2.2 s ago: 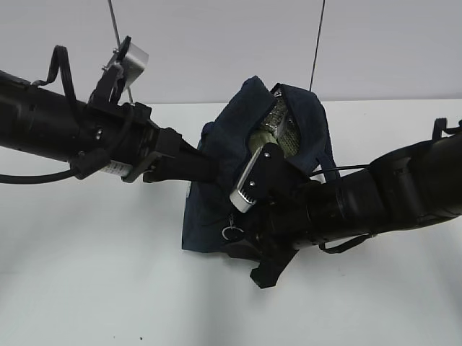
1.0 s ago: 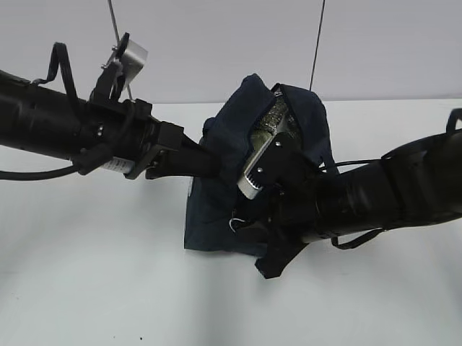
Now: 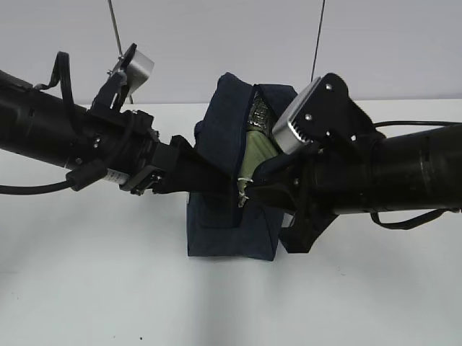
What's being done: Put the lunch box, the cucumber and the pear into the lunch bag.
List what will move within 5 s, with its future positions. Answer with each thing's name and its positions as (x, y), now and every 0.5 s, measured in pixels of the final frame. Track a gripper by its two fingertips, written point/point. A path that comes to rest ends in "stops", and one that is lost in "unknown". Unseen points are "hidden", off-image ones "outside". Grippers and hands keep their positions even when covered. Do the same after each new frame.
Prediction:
dark blue lunch bag: (245, 167) (244, 172) (245, 179) (244, 184) (243, 188) (243, 191) (243, 193) (243, 195) stops
robot's left gripper: (207, 184)/(225, 184) (208, 182)/(224, 181) (233, 205)/(234, 205) (227, 218)/(227, 218) (220, 223)/(220, 223) (220, 228)/(220, 228) (220, 230)/(220, 230) (219, 233)/(219, 233) (210, 234)/(221, 236) (180, 134)/(199, 120) (196, 97)/(215, 82)
robot's right gripper: (247, 193)/(247, 193) (252, 161)/(252, 161) (260, 149)/(260, 149) (247, 115)/(247, 115) (255, 84)/(255, 84) (254, 75)/(254, 75) (255, 76)/(255, 76) (253, 87)/(253, 87) stops

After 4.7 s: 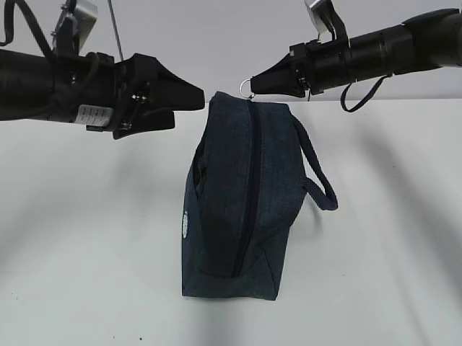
dark blue lunch bag: (243, 197) (243, 197) (242, 198) (241, 197) (231, 186) (228, 186) (227, 189) stops
robot's left gripper: (181, 118)/(200, 102) (205, 99)/(224, 85) (230, 112)/(231, 112) (238, 108)/(239, 108) (238, 88)/(238, 88) (242, 97)/(243, 97) (224, 110)/(244, 105) (152, 61)/(176, 59) outside/(22, 28) outside outside
robot's right gripper: (254, 86)/(254, 86) (254, 86)/(254, 86) (257, 85)/(257, 85) (259, 97)/(259, 97) (263, 102)/(263, 102) (260, 80)/(271, 85) (310, 80)/(329, 79) (376, 31)/(402, 29) outside outside outside

